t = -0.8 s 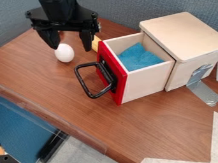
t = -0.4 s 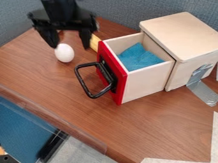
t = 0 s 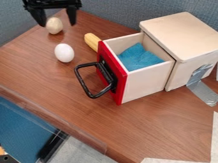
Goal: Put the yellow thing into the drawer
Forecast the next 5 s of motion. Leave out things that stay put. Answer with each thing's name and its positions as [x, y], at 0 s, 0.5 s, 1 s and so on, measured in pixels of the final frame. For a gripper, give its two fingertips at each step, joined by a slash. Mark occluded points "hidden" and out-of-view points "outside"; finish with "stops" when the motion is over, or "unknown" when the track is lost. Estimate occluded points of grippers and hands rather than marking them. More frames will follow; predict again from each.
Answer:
yellow toy corn cob: [97, 45] [97, 45] [97, 45] [97, 45] [97, 45] [95, 46] [95, 43] [98, 30] [107, 19] [123, 32] [139, 46]
black robot gripper: [43, 27]/[73, 25] [41, 22]/[66, 17] [62, 29]/[84, 20] [78, 38]/[97, 28] [81, 43]/[99, 34] [82, 45]/[95, 37] [83, 42]/[93, 35] [86, 30]/[97, 23] [95, 15]/[109, 8] [110, 22]/[129, 16] [126, 29]/[149, 25]

